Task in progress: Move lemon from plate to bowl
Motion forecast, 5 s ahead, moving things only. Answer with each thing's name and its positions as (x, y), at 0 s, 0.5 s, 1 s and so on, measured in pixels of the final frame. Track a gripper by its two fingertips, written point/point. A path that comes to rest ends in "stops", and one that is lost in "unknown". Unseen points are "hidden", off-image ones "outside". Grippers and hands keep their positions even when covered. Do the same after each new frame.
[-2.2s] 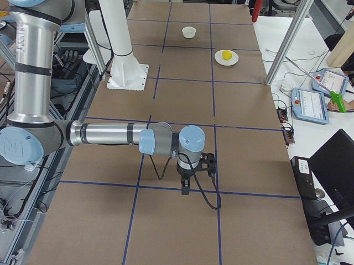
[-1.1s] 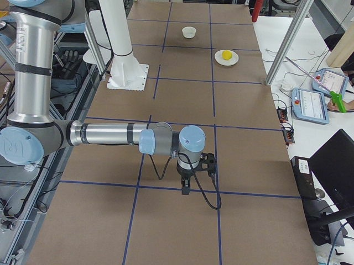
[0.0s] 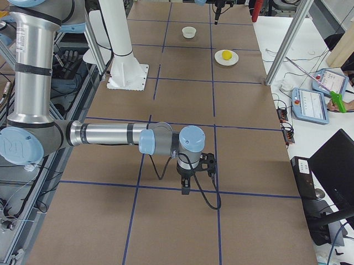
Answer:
yellow lemon: (227, 55) (227, 55) (227, 55) (227, 55) (227, 55) (227, 55) (227, 55) (228, 53) (229, 51) (230, 49) (221, 41)
robot's left gripper: (216, 21)/(215, 26) (227, 33)/(227, 38) (229, 43)/(229, 49) (228, 49)/(228, 55) (227, 52)/(226, 58) (226, 53)/(226, 59) (226, 54)/(226, 60) (227, 55)/(226, 60) (227, 55)/(226, 60) (229, 51)/(229, 56) (227, 42)/(227, 47)

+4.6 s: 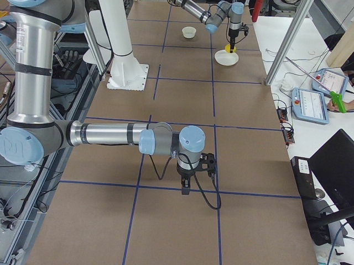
yellow lemon: (231, 49) (218, 38) (206, 27) (196, 23) (192, 26) (190, 29) stops
robot's left gripper: (230, 49)/(230, 54) (224, 39)/(224, 44) (208, 27)/(208, 32) (195, 22)/(195, 27) (192, 27)/(192, 32) (189, 28)/(189, 33) (189, 28)/(189, 33) (188, 28)/(188, 33) (193, 20)/(191, 25) (199, 0)/(196, 6) outside/(193, 2)

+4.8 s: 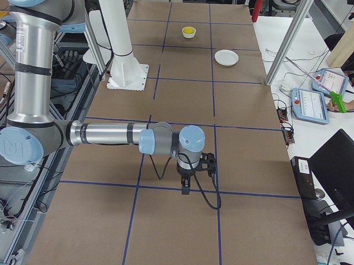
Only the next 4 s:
robot's left gripper: outside/(195, 2) outside/(192, 1) outside stops

